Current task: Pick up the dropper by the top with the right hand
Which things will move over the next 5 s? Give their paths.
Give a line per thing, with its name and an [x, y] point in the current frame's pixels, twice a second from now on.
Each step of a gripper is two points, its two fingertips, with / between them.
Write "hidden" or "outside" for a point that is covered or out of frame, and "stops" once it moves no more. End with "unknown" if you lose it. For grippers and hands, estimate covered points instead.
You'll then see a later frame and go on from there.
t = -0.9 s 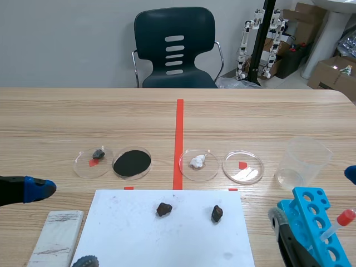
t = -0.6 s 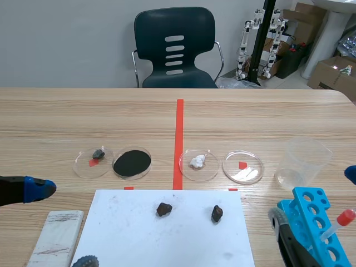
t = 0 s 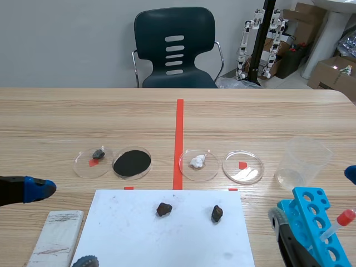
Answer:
right gripper: [274, 211]/[346, 172] [274, 206]/[347, 167] [311, 243]/[355, 204] [326, 249]/[355, 211] [320, 238]/[355, 202] [303, 221]/[355, 190] [303, 223]/[353, 201] [311, 231]/[355, 212] [316, 231]/[355, 214] [318, 226]/[355, 211] [326, 223]/[355, 212]

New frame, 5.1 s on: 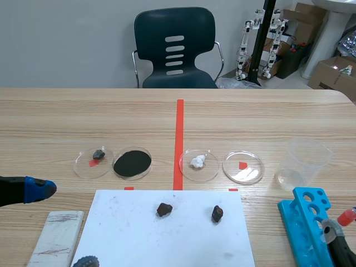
clear dropper with red bulb: [333, 229] [333, 229] [333, 229] [340, 227] [336, 228] [283, 237] [266, 242] stops
right gripper: [328, 222]/[354, 212] [337, 220]/[350, 217] [343, 216]/[352, 216] outside outside [282, 226]/[294, 222] [274, 229]/[284, 226] stops

